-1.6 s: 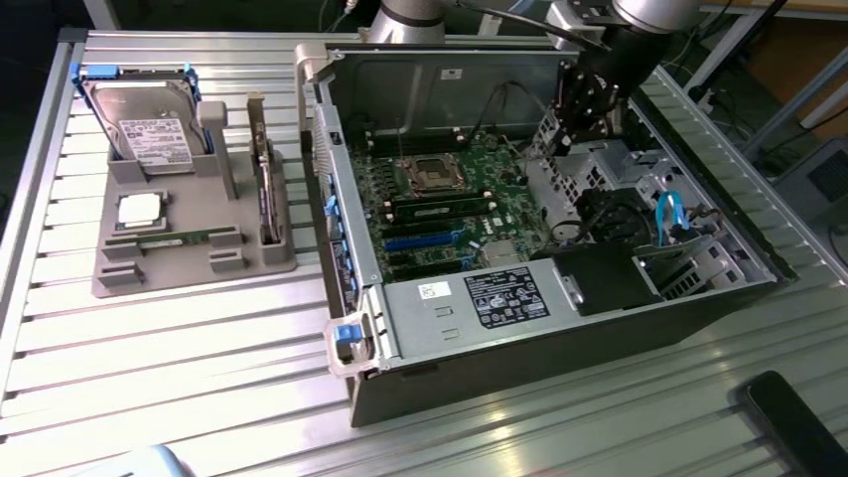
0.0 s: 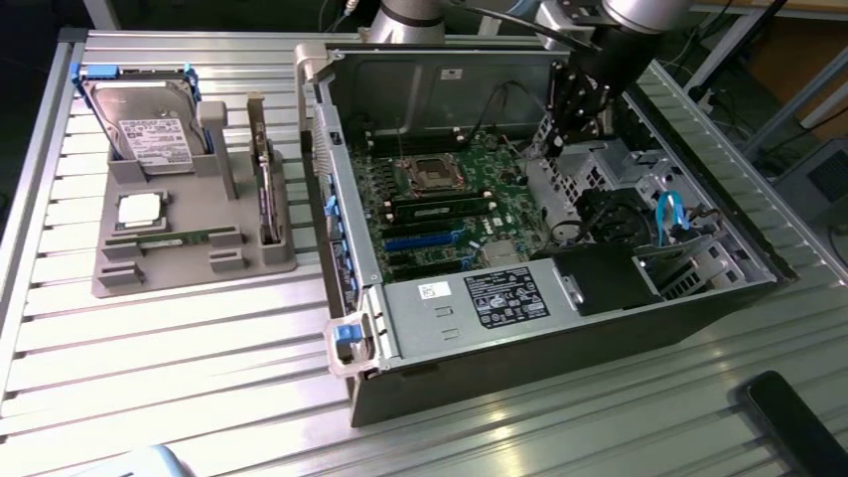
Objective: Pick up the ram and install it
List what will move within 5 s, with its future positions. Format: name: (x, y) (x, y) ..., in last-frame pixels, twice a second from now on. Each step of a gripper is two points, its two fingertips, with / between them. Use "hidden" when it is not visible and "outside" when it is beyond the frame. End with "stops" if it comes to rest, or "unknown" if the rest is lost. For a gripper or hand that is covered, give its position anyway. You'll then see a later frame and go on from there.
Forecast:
black robot gripper: (550, 158)/(549, 154) (541, 162)/(540, 158) (532, 167)/(530, 163) (523, 171)/(521, 167) (514, 176)/(512, 172) (507, 181)/(505, 177) (502, 186)/(500, 182) (499, 189)/(498, 185) (496, 193)/(495, 189) (493, 196)/(492, 192) (491, 198)/(489, 194)

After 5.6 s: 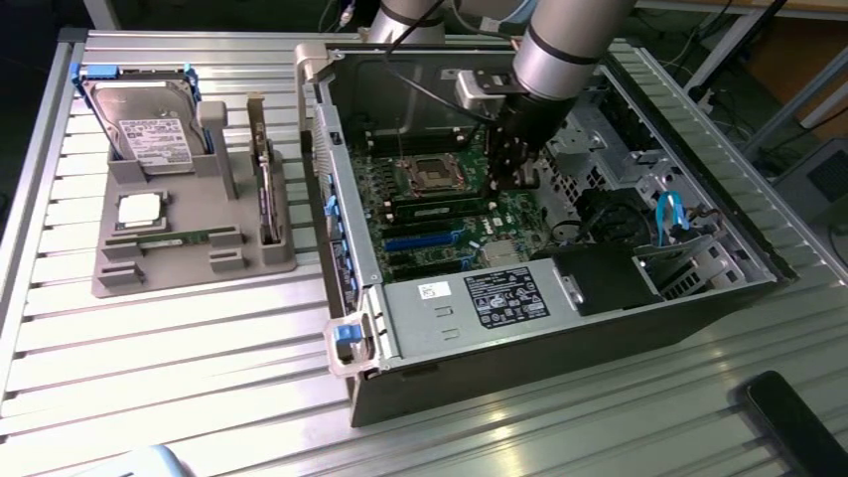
black robot gripper: (489, 199)/(488, 195) (487, 201)/(486, 197) (486, 203)/(485, 199) (485, 204)/(484, 200) (486, 201)/(485, 197) (486, 198)/(485, 194) (473, 198)/(472, 194) (456, 199)/(454, 195) (452, 201)/(451, 197) stops

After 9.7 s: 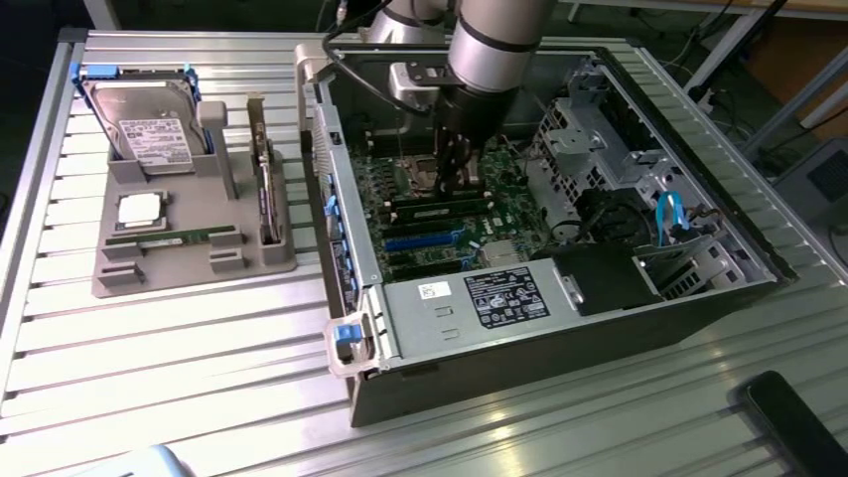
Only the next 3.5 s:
black robot gripper: (441, 200)/(440, 196) (446, 196)/(444, 192) (449, 192)/(448, 188) (453, 187)/(452, 183) (459, 179)/(457, 175) (462, 174)/(461, 170) (465, 169)/(464, 165) (466, 167)/(465, 163)

